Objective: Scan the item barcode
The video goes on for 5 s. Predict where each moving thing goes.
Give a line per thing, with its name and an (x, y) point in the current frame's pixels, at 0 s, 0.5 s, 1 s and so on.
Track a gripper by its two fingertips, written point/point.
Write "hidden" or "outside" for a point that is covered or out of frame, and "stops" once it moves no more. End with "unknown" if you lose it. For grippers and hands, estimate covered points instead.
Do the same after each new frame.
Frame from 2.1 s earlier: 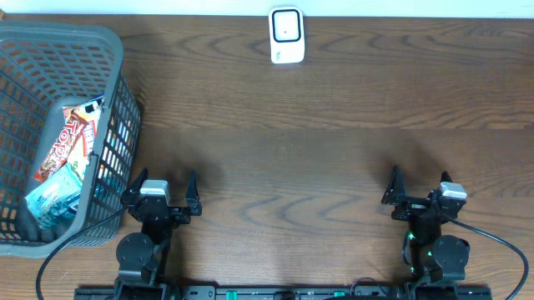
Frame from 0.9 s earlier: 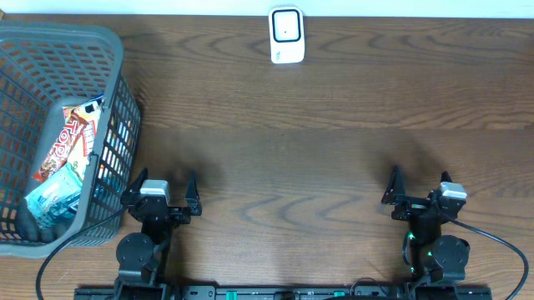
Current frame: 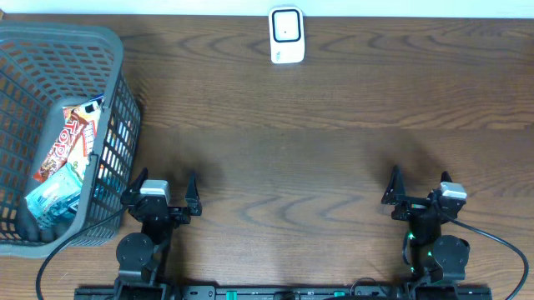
robot's left gripper: (148, 170)/(192, 172) (148, 170)/(192, 172) (148, 170)/(192, 172) (148, 170)/(192, 172) (148, 170)/(192, 172) (148, 170)/(192, 172) (146, 171)/(191, 174) (134, 162)/(183, 163) (125, 141)/(178, 142) (125, 134)/(178, 136) (83, 92)/(145, 84)

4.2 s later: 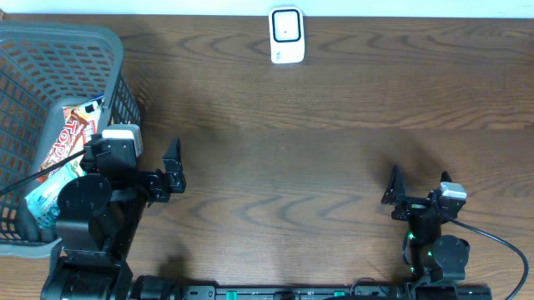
robot's left gripper: (123, 138)/(177, 139) (113, 125)/(169, 124) (60, 70)/(123, 55) outside/(17, 89) outside outside outside outside (37, 187)/(44, 144) (62, 201)/(62, 160) (82, 215)/(81, 177)

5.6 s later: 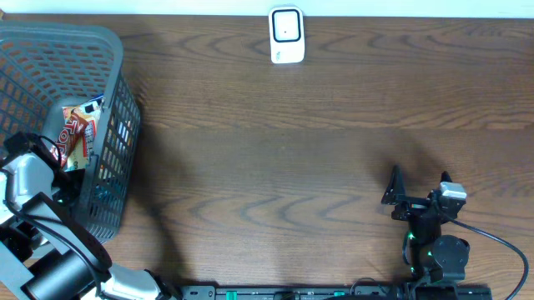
blue mouthwash bottle: hidden hidden hidden hidden hidden (51, 145) (92, 125) (149, 107) (201, 106) (286, 126) (327, 149)
robot's left gripper: (90, 215)/(90, 198) (87, 211)/(87, 200) (88, 205)/(88, 195) (82, 198)/(82, 187) (58, 167)/(57, 154) (62, 136)/(61, 125) (105, 113)/(106, 103) (167, 91)/(172, 86) (217, 95)/(222, 92) (301, 123)/(310, 122) (344, 151)/(353, 151)

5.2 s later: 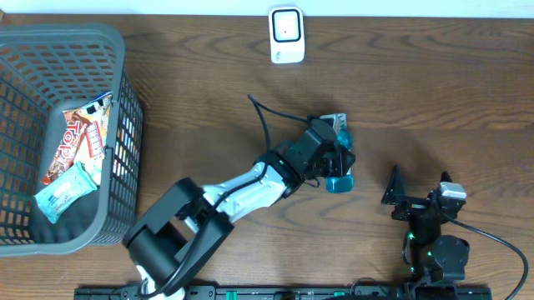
blue mouthwash bottle: (339, 158) (353, 165) (364, 168) stops
light teal wipes packet: (66, 192) (66, 192) (66, 192) (66, 192) (66, 192) (66, 192) (66, 192) (66, 192) (67, 190) (69, 189) (55, 158)
robot's left gripper: (343, 157)/(353, 157) (336, 160)/(352, 160) (323, 171)/(357, 172) (265, 95)/(310, 97) (36, 73)/(76, 31) (47, 168)/(48, 121) (65, 203)/(58, 164) (75, 209)/(68, 172) (68, 209)/(58, 172) (68, 201)/(65, 184) (52, 167)/(49, 151)

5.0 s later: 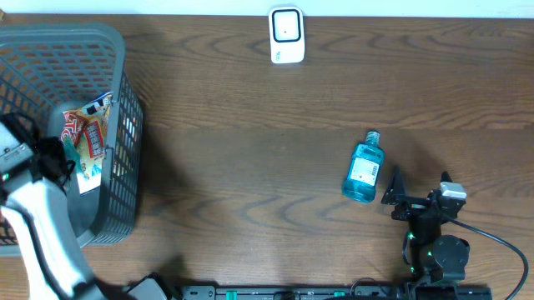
light teal wipes packet: (55, 158) (92, 100) (222, 123) (299, 157) (316, 166) stops
robot's left gripper: (52, 167)/(49, 151) (101, 99)/(101, 85) (243, 128)/(255, 121) (304, 157)/(317, 156) (313, 159)/(327, 162) (321, 158)/(322, 158) (314, 158)/(315, 158) (314, 167)/(315, 167) (313, 161)/(315, 161) (212, 86)/(254, 82) (59, 123)/(79, 79)

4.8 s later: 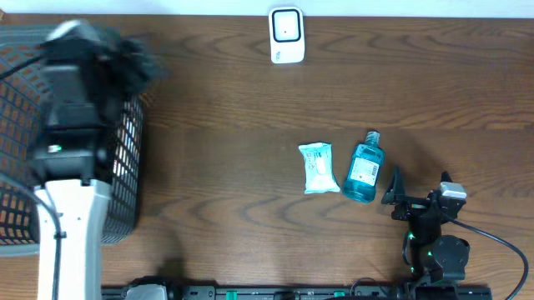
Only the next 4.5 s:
red candy bar: hidden hidden hidden (64, 151) hidden (30, 118) (47, 105) (186, 95) (274, 122) (286, 152)
robot's left gripper: (98, 76)/(136, 46) (57, 156)/(64, 112) (79, 164)/(75, 126) (65, 161)/(58, 123) (71, 162)/(69, 145) (49, 139)/(49, 137) (43, 94)/(43, 92) (207, 91)/(209, 90) (276, 128)/(278, 128) (279, 152)/(295, 154)

